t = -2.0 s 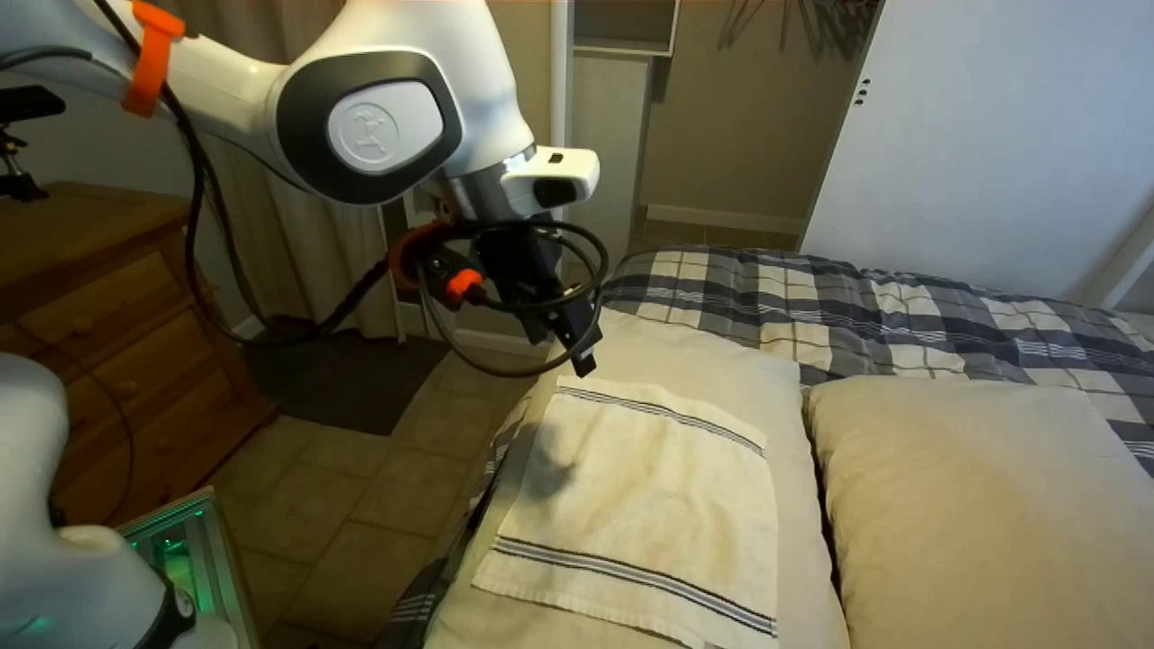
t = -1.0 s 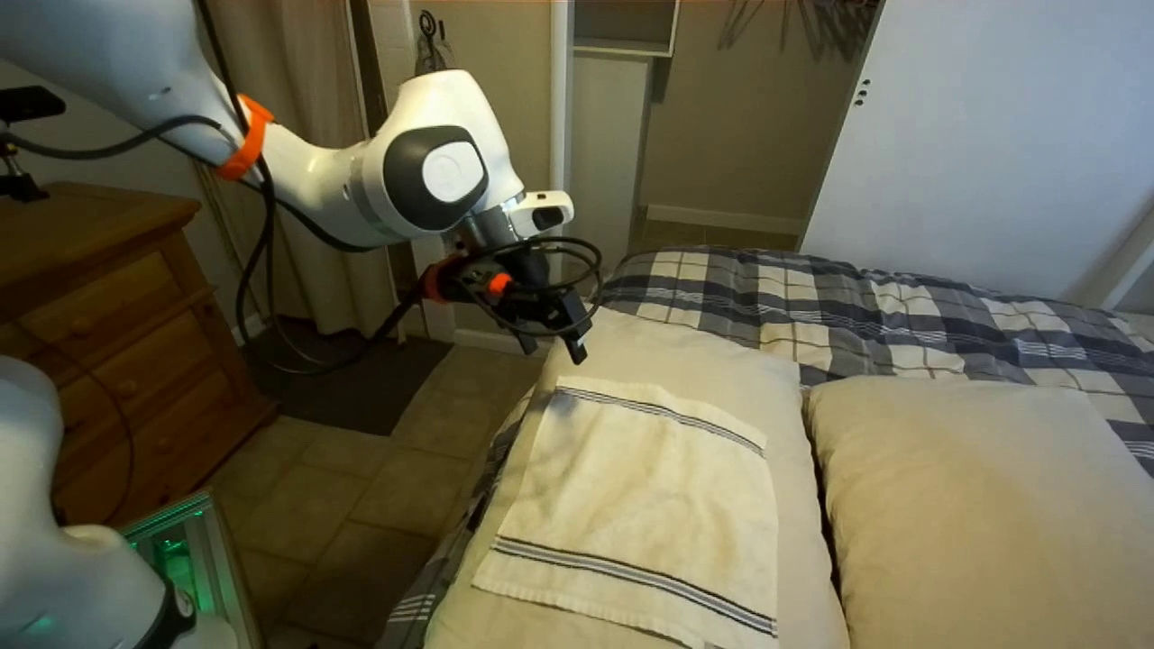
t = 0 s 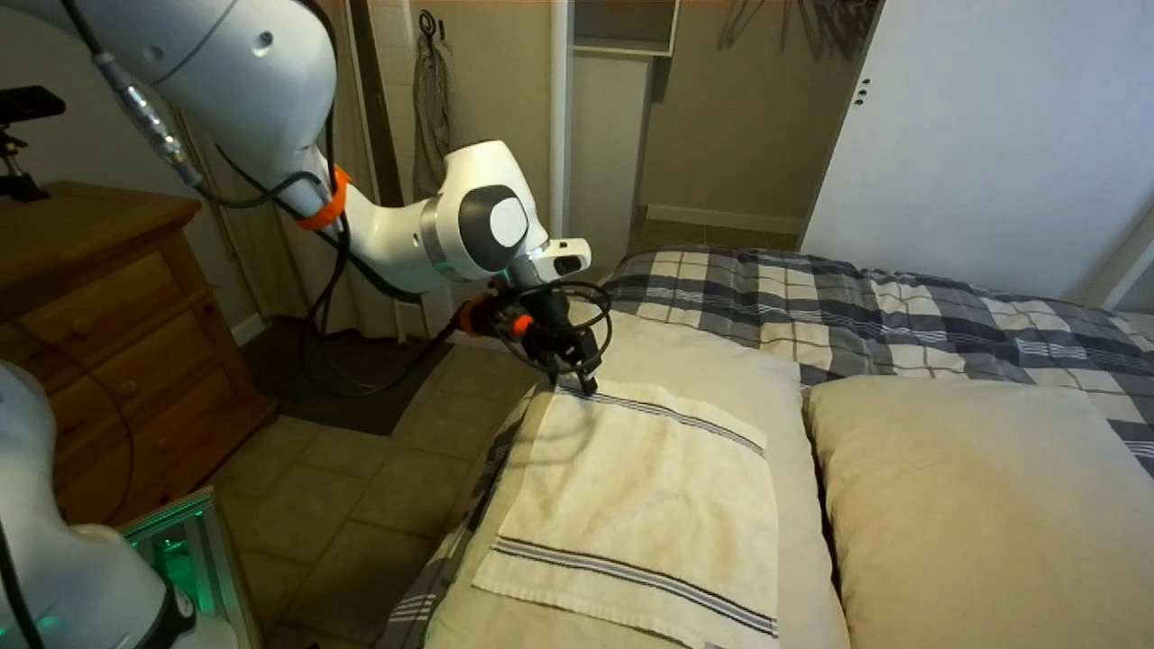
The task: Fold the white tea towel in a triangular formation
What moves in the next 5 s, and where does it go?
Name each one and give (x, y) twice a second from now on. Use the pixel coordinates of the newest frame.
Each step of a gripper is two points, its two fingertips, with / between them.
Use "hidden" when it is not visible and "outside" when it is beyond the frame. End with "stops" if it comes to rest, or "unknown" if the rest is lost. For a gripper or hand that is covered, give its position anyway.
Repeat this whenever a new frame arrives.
white striped tea towel: (640, 514) (640, 514) (642, 517) (643, 520) (646, 526) (650, 533) (654, 541) (659, 547) (663, 551) stops
gripper: (593, 390)/(562, 382) (591, 396)/(580, 393) (629, 416)/(625, 415) (652, 426)/(648, 424) (656, 441)/(652, 440) (709, 524)/(703, 521) (736, 568)/(730, 565) (757, 582)/(751, 579) (767, 599)/(756, 593) (795, 596)/(745, 572) (801, 589)/(731, 552)

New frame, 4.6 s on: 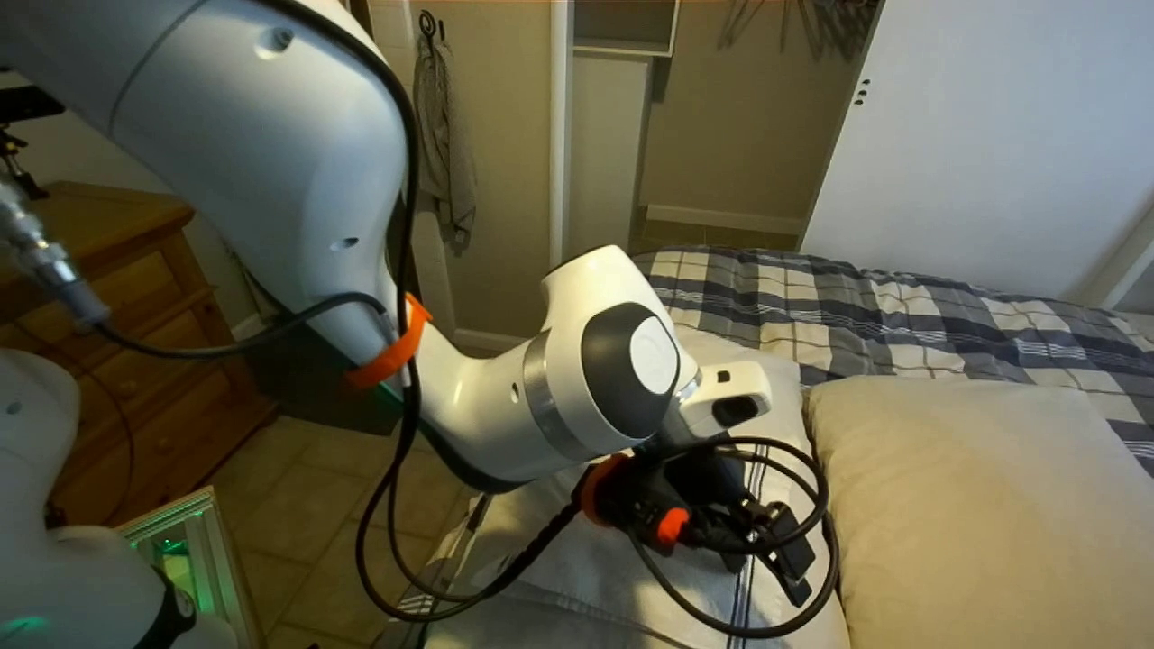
white striped tea towel: (665, 553) (665, 553) (665, 553) (665, 553) (665, 553) (665, 553) (665, 553) (670, 552) (677, 549) (689, 546) (714, 543)
gripper: (802, 594)/(744, 567) (786, 591)/(718, 551) (678, 577)/(625, 523) (580, 587)/(540, 520) (516, 585)/(484, 518) (496, 588)/(473, 538) (501, 587)/(480, 546) (498, 585)/(495, 580) (538, 581)/(535, 578) (585, 534)/(582, 532) (659, 504)/(656, 501)

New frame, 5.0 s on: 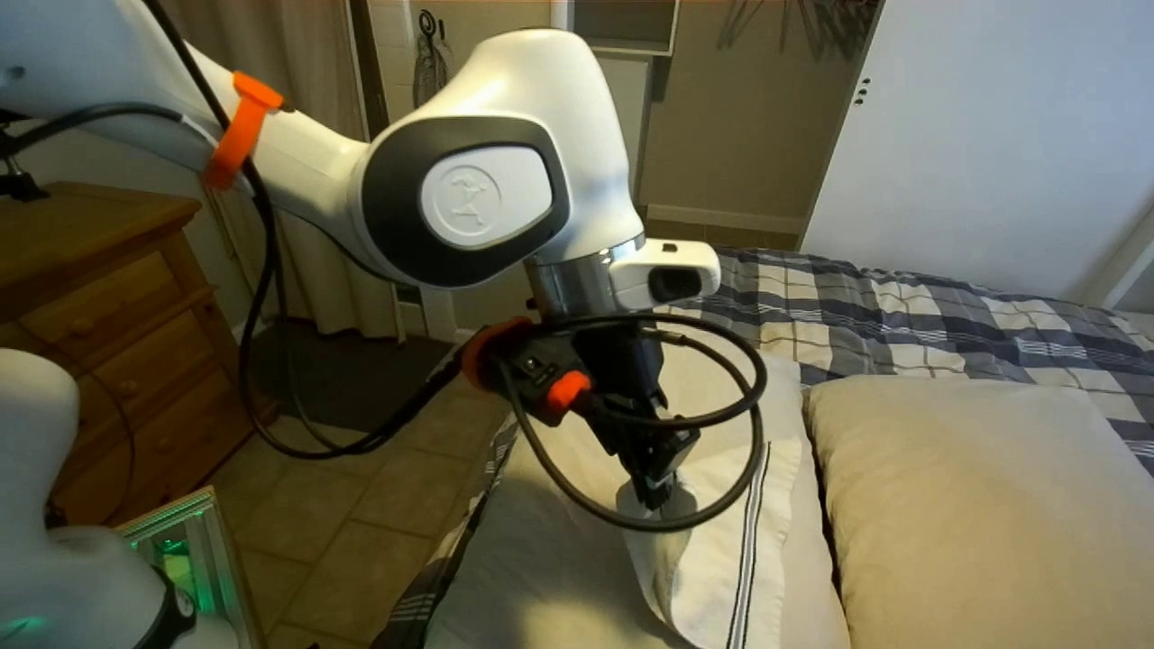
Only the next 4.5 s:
white striped tea towel: (714, 543) (726, 541) (733, 538) (733, 532) (736, 530) (740, 528) stops
gripper: (659, 504)/(656, 501) (728, 468)/(724, 466) (750, 466)/(747, 465) (751, 457)/(748, 456) (766, 455)/(762, 454) (778, 437)/(748, 432) (806, 410)/(741, 400) (780, 415)/(715, 397) (740, 414)/(677, 383) (719, 407)/(665, 366)

